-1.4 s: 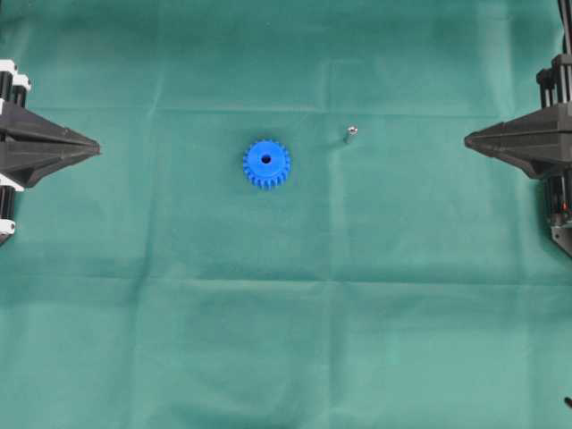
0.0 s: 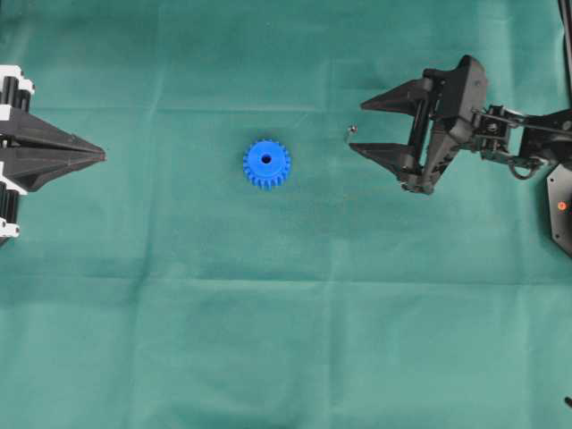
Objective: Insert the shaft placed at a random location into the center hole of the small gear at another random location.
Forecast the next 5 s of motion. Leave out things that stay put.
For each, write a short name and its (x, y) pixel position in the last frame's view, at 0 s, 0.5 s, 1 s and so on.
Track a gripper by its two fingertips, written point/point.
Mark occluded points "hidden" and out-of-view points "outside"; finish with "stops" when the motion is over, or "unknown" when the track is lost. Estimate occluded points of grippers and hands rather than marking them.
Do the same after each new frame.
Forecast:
small metal shaft: (350, 134) (350, 134) (351, 133) (353, 126) (344, 125) (299, 139) (270, 148) (267, 150) (265, 150) stops
robot's right gripper: (352, 155)/(363, 109) (343, 157)/(354, 116) (347, 140)/(349, 133) (349, 129)/(351, 122) (346, 127)/(348, 120) (288, 147)/(289, 140) (263, 157)/(264, 149) (260, 160)/(261, 153) (258, 160)/(259, 152) (255, 155)/(255, 148) (256, 161)/(257, 154)

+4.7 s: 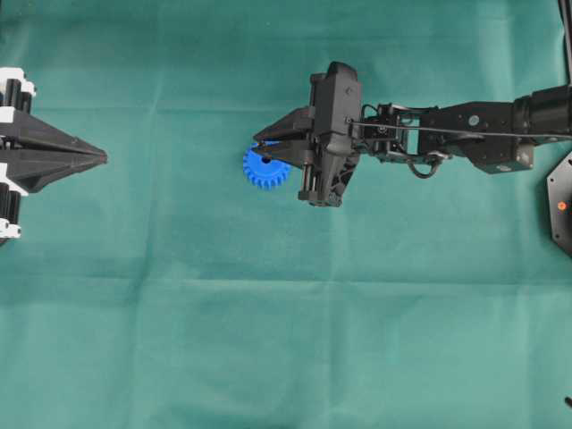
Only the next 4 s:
small metal shaft: (262, 147) (262, 153) (262, 151) (262, 150) (266, 155) (267, 159) stops
robot's right gripper: (255, 157)/(256, 149) (256, 162)/(256, 155) (254, 159)/(255, 152) (254, 158)/(255, 151) (260, 164)/(260, 156) (262, 168)/(262, 161) (262, 169)/(263, 162) (260, 188)/(265, 144) (256, 181)/(261, 135)

